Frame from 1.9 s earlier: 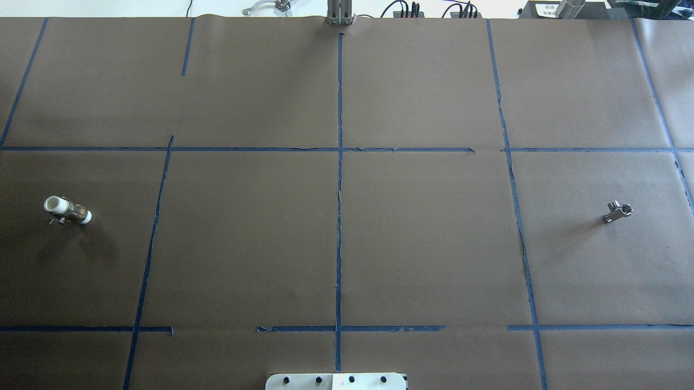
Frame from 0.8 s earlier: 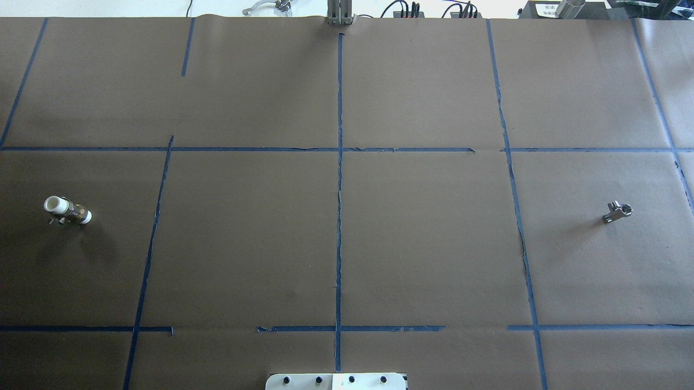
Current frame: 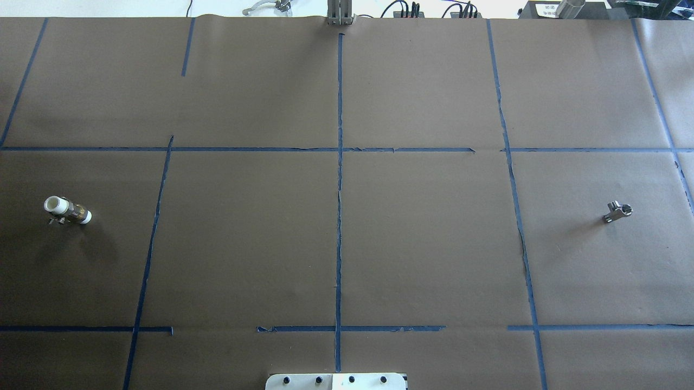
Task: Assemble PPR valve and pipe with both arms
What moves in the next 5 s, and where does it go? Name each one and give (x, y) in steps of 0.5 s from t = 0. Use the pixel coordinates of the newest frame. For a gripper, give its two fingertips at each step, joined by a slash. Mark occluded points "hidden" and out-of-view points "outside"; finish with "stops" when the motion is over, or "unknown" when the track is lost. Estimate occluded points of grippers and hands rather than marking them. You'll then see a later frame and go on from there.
white and brass PPR valve: (68, 211) (68, 211) (68, 211) (68, 211) (68, 211) (68, 211) (69, 208) (95, 195) (200, 184) (299, 175) (327, 186)
robot's left gripper: outside (13, 180)/(55, 188) (21, 197)/(62, 205) (32, 206)/(72, 213) (48, 212)/(86, 221) (57, 213)/(90, 221) (65, 214)/(83, 219) (83, 193)/(101, 197) (194, 178)/(214, 181) (293, 180)/(314, 181) (324, 192)/(344, 193)

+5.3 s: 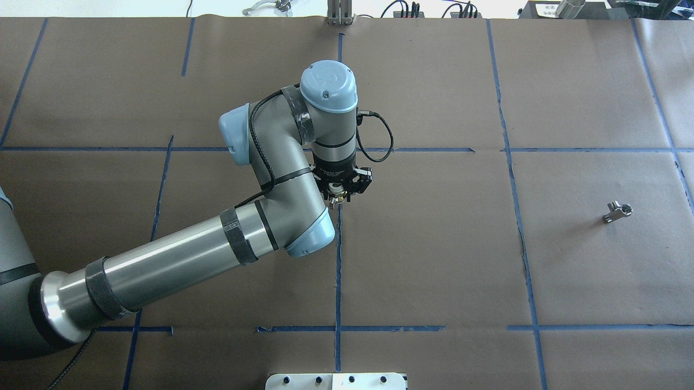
robot's left gripper: (327, 197)/(347, 199) (329, 203)/(349, 204) (329, 204)/(349, 206) (327, 204)/(346, 206) (316, 201)/(356, 204) (316, 192)/(356, 195) (297, 177)/(340, 179) (259, 168)/(303, 170) (240, 163)/(285, 164) stops
robot's right gripper: outside outside outside outside outside outside outside (670, 194)/outside (617, 206)/(654, 203) (606, 213)/(640, 209) (604, 221)/(622, 218)

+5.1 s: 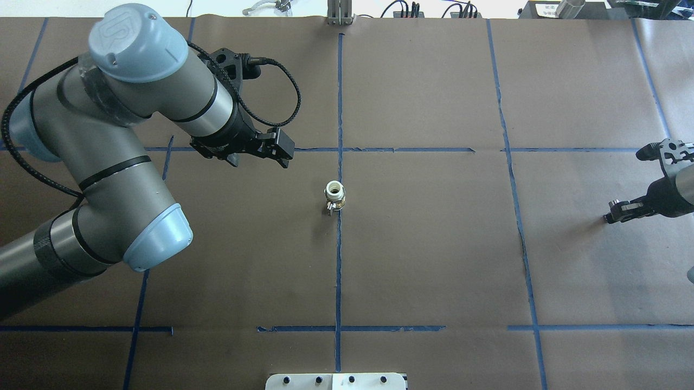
chrome pipe fitting: (617, 212) (603, 205) (540, 185) (450, 166) hidden hidden hidden hidden hidden hidden hidden
robot's left gripper: (240, 162)/(285, 163) (236, 164)/(281, 165) (223, 166)/(269, 167) (188, 170)/(233, 171) (154, 173)/(198, 176) (148, 176)/(193, 179) stops
robot's right gripper: (605, 221)/(619, 219) (599, 215)/(608, 214) (533, 195)/(543, 195) (413, 183)/(425, 186) (332, 185)/(345, 190) (320, 187)/(332, 192) (326, 190)/(338, 195) stops

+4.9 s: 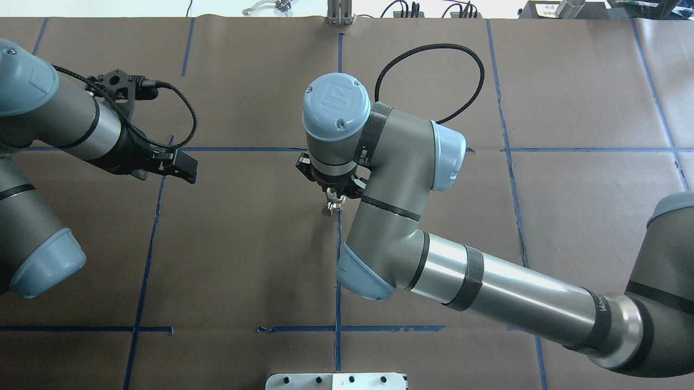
robot's left gripper: (149, 175)/(193, 178) (149, 175)/(194, 178) (149, 175)/(194, 178) (149, 175)/(194, 178) (150, 175)/(194, 178) (150, 175)/(194, 178) (150, 175)/(194, 178) (147, 176)/(191, 179) (122, 172)/(167, 178) (54, 144)/(96, 156) outside
robot's right gripper: (326, 190)/(338, 195) (326, 189)/(338, 194) (326, 189)/(338, 194) (327, 190)/(339, 195) (327, 189)/(339, 195) (321, 186)/(346, 197) (312, 180)/(353, 197) (376, 183)/(420, 202) (501, 165)/(549, 174) (621, 145)/(670, 146) outside

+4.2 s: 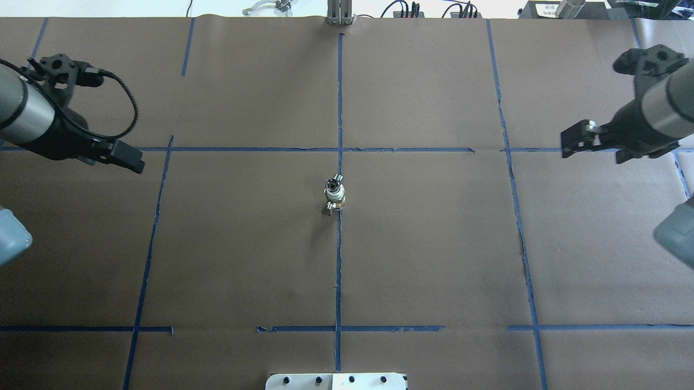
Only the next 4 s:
robot's left gripper: (96, 160)/(140, 168) (1, 126)/(41, 142) outside outside outside outside outside outside outside
robot's right gripper: (562, 154)/(611, 159) (676, 141)/outside outside outside outside outside outside outside outside

